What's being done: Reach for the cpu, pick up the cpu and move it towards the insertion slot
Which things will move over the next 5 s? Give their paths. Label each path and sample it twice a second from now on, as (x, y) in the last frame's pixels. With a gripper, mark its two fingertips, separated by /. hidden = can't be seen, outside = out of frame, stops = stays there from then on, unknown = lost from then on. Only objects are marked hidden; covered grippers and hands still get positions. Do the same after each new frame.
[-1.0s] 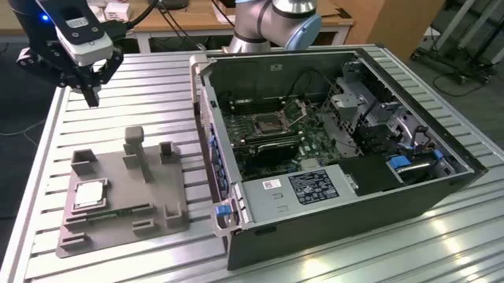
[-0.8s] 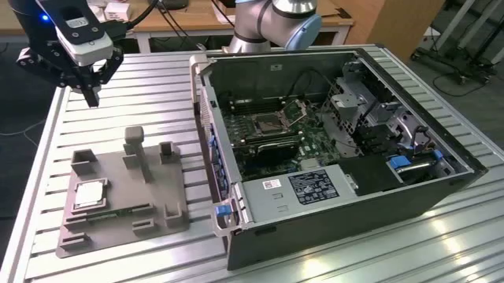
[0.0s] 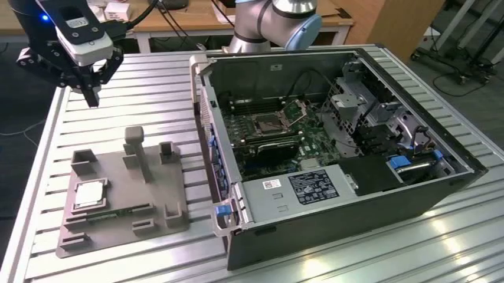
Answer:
gripper: (96, 100)/(96, 100) (93, 100)/(93, 100) (88, 101)/(87, 101) (87, 101)/(87, 101) (87, 101)/(87, 101) (87, 101)/(87, 101) (87, 101)/(87, 101) (83, 102)/(83, 102) (80, 106)/(80, 107) (76, 111)/(76, 111) (76, 113)/(66, 114)

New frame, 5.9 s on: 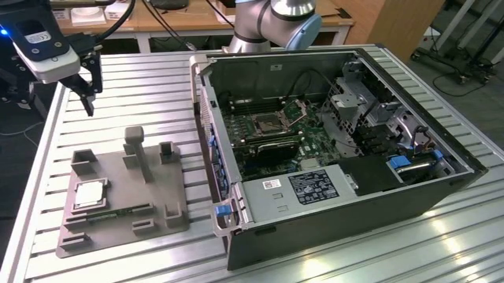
gripper: (88, 110)/(52, 114) (92, 110)/(47, 115) (89, 113)/(44, 118) (87, 117)/(42, 122) (88, 125)/(43, 131) (88, 129)/(44, 134) (82, 130)/(38, 136) (83, 131)/(38, 137) (84, 136)/(41, 142) stops

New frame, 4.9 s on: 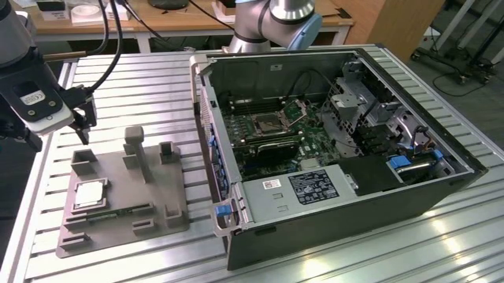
gripper: (85, 138)/(42, 144) (85, 138)/(42, 144) (86, 139)/(43, 145) (87, 144)/(44, 150) (87, 145)/(45, 151) (87, 145)/(45, 152) (87, 146)/(45, 152) (88, 147)/(46, 154) (89, 151)/(47, 157) (90, 154)/(49, 160) (91, 157)/(51, 163)

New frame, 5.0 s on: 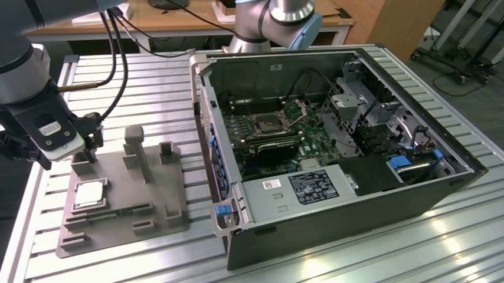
gripper: (91, 157)/(51, 163) (91, 156)/(51, 162) (91, 156)/(51, 162) (91, 156)/(51, 163) (92, 160)/(52, 166) (95, 164)/(56, 170) (99, 167)/(60, 173) (100, 170)/(62, 176) (101, 174)/(62, 180) stops

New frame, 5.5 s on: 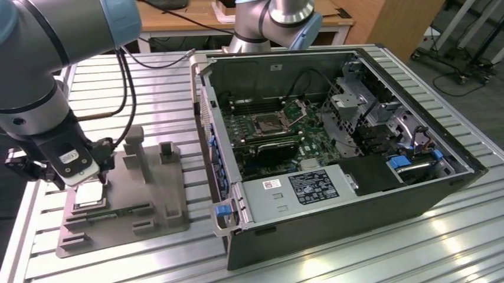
gripper: (102, 177)/(64, 183) (103, 180)/(65, 185) (103, 184)/(66, 189) (104, 186)/(67, 192) (105, 189)/(69, 194) (106, 191)/(71, 195) (107, 192)/(71, 196) (105, 192)/(74, 196) stops

